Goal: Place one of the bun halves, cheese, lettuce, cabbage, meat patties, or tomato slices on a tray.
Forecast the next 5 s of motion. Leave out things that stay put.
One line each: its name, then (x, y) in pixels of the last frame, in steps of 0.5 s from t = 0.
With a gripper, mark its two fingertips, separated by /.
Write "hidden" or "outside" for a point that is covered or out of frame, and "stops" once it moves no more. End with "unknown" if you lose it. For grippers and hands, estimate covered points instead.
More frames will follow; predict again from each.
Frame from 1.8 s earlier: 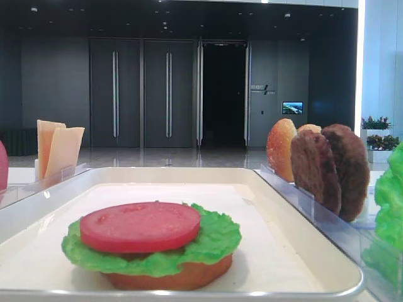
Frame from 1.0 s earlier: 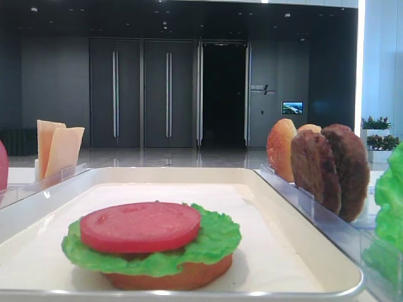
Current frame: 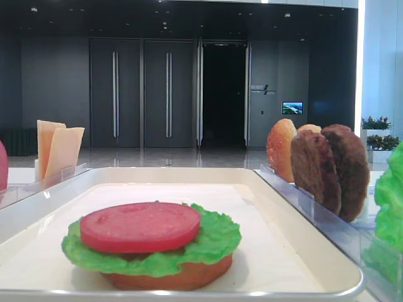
robot's right gripper: outside outside outside outside (389, 21)/outside (273, 43)/(322, 58) (256, 97)/(302, 107) (261, 127)/(305, 132) (274, 138)/(317, 140) (288, 139)/(330, 140) (291, 131)/(334, 131)

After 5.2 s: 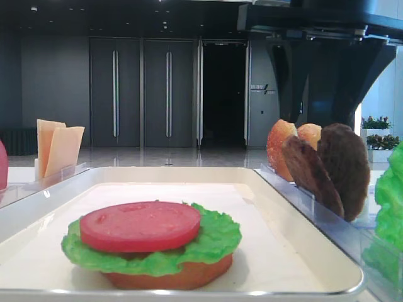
brown meat patty: (313, 177) (313, 177) (313, 177) (312, 167) (306, 115) (291, 34) (193, 26) (124, 87) (115, 175) (126, 187) (136, 207)
robot's right gripper: (290, 130)/(333, 131) (259, 127)/(302, 132) (264, 161)/(306, 161) (278, 184)/(311, 181) (304, 167)/(316, 166) (276, 19)/(289, 24) (185, 10)/(199, 23) (116, 84)/(129, 99) (111, 157)/(125, 171) (123, 168)/(138, 183) (132, 131)/(181, 174)

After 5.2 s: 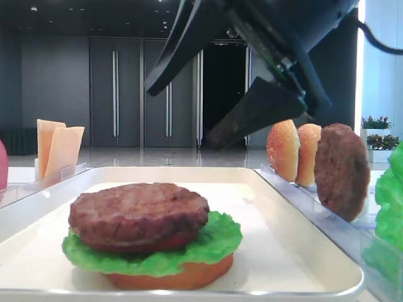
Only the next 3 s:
robot's right gripper: (153, 103)/(202, 144) (310, 56)/(355, 80) outside outside outside outside outside

